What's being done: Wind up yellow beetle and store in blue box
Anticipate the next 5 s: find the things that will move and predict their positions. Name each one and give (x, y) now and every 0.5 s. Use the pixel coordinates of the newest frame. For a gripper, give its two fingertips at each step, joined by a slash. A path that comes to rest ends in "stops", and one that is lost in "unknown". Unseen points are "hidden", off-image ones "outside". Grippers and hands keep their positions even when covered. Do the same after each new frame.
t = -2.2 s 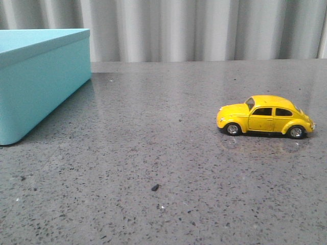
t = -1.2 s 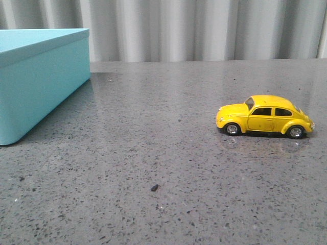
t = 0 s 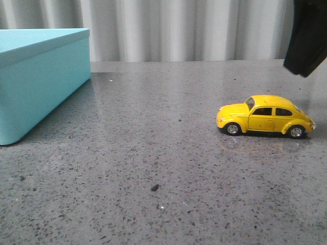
yellow toy beetle car: (265, 116) (265, 116) (259, 116) (273, 117) (310, 117) (274, 116) (179, 115) (100, 115) (84, 115) (78, 115) (78, 115)
left black gripper: outside outside outside outside outside outside outside outside outside (85, 71)/(92, 45) (85, 100)/(94, 74)
right black gripper: (293, 71)/(304, 76) (263, 90)/(273, 93) (252, 95)/(258, 97) (265, 96)/(272, 98) (305, 98)/(312, 100) outside outside outside outside outside outside

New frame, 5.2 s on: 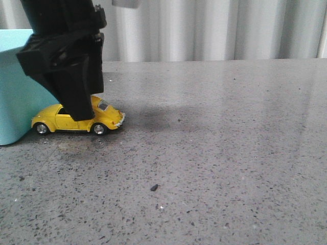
yellow toy beetle car: (78, 115) (79, 115) (100, 72) hidden hidden hidden hidden hidden hidden hidden hidden
left black gripper: (84, 119)/(96, 92) (89, 129)/(98, 112) (112, 81)/(117, 68) outside outside outside outside outside outside outside outside

